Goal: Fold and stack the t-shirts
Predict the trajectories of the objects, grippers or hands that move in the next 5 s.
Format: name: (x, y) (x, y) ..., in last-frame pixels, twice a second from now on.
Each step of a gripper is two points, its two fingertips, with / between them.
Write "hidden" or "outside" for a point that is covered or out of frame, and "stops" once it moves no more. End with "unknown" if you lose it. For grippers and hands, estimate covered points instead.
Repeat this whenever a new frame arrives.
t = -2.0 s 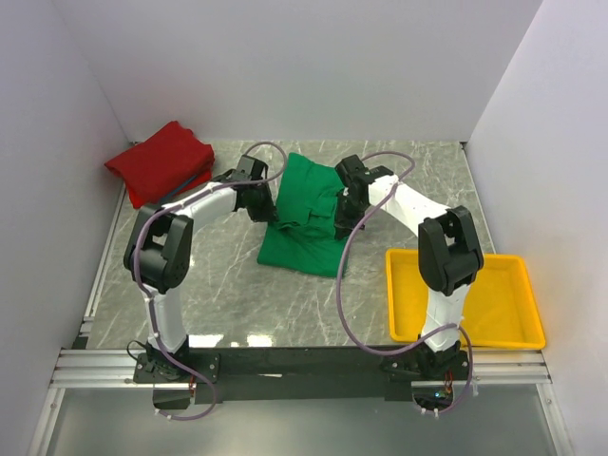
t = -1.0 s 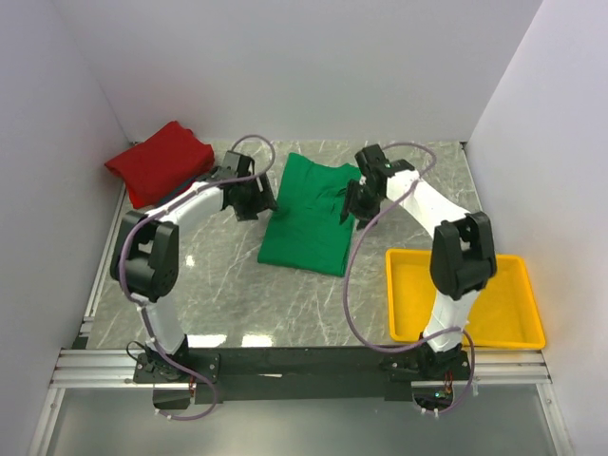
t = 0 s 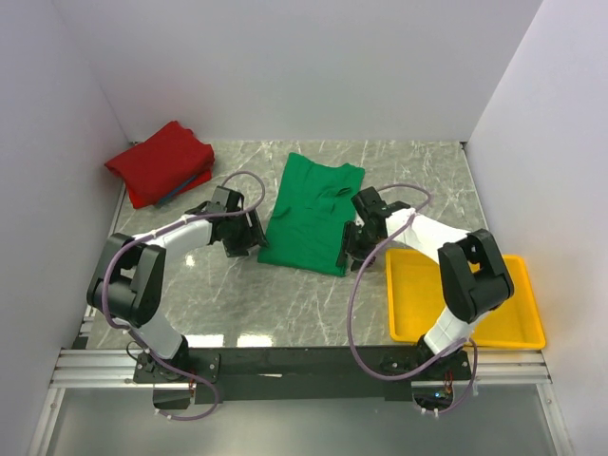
green t-shirt: (312, 216) (312, 216) (312, 216) (312, 216) (312, 216) (312, 216) (311, 221) (311, 230) (308, 244) (306, 257) (306, 257)
robot's left gripper: (249, 253)/(268, 245) (250, 252)/(269, 243) (257, 258)/(273, 251) (257, 258)/(269, 253) (258, 258)/(266, 255) (261, 260)/(267, 258) (269, 261)/(269, 261) (264, 264)/(264, 264) (259, 278)/(259, 278) (250, 291)/(250, 291) (254, 284)/(254, 284)
robot's right gripper: (337, 264)/(350, 269) (337, 272)/(346, 274) (340, 274)/(340, 274) (340, 274)/(340, 274) (340, 274)/(340, 274) (340, 274)/(340, 274) (340, 274)/(340, 274) (348, 283)/(348, 283) (348, 299)/(348, 299) (347, 310)/(347, 310) (352, 298)/(352, 298)

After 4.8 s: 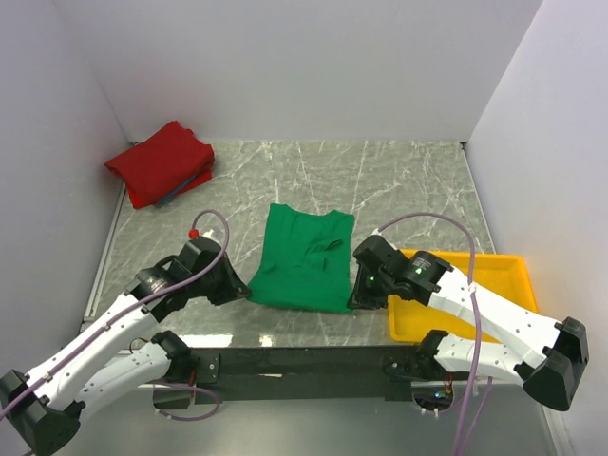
green t-shirt: (305, 260) (307, 251) (310, 243) (310, 241) (310, 237) (310, 233) stops
robot's left gripper: (249, 292)/(249, 292) (262, 271)/(262, 271) (264, 239)/(264, 239) (267, 225)/(267, 225) (267, 221)/(267, 221) (256, 212)/(275, 203) (250, 220)/(272, 209) (254, 236)/(273, 226) (262, 229)/(280, 221) (264, 220)/(280, 213) (265, 213)/(281, 208)
robot's right gripper: (350, 304)/(350, 304) (353, 277)/(353, 277) (352, 241)/(352, 241) (351, 224)/(351, 224) (348, 221)/(348, 221) (340, 206)/(354, 211) (340, 197)/(357, 202) (317, 230)/(332, 234) (320, 242)/(334, 245) stops

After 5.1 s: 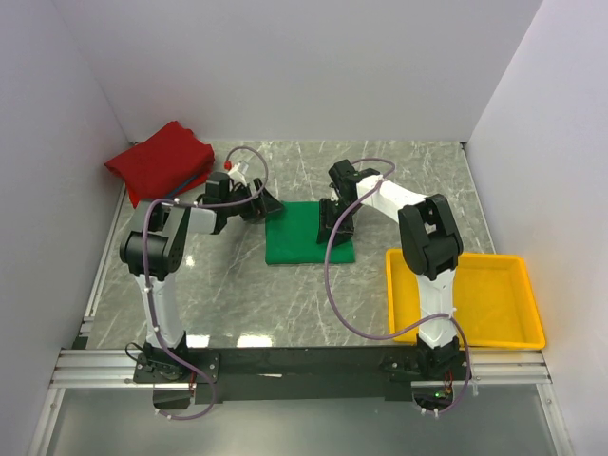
green t-shirt: (310, 232) (310, 232) (306, 231) (287, 219) (253, 186) (233, 161) (215, 129) (178, 126) (165, 135) (160, 145) (154, 151)
robot's left gripper: (268, 213)/(283, 208) (280, 221)/(295, 218) (289, 226)/(293, 224) (275, 216)/(276, 215) (238, 170)/(239, 169) (223, 148)/(224, 148) (207, 114)/(208, 114) (158, 105)/(159, 105) (156, 131)/(156, 131) (129, 149)/(139, 137) (112, 160)/(136, 139)
robot's right gripper: (318, 242)/(332, 245) (318, 242)/(332, 245) (318, 242)/(332, 246) (325, 242)/(342, 245) (333, 235)/(351, 237) stops

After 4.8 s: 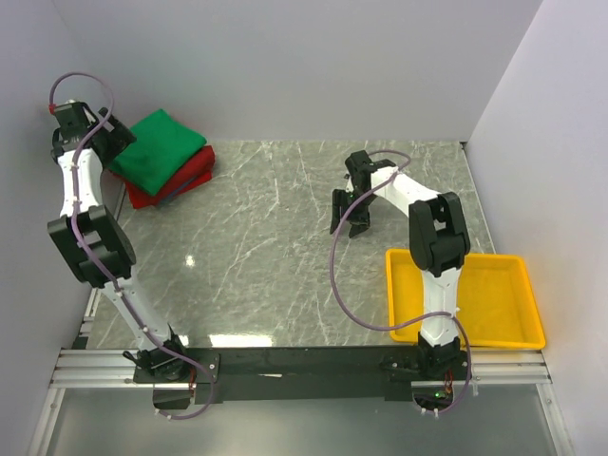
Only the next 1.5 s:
robot's left gripper: (113, 160)/(135, 139) (125, 174)/(152, 154) (188, 229)/(218, 214) (184, 243)/(213, 227)
robot's right gripper: (332, 232)/(349, 236) (342, 228)/(360, 231) (351, 237)/(370, 240) (356, 236)/(375, 239)

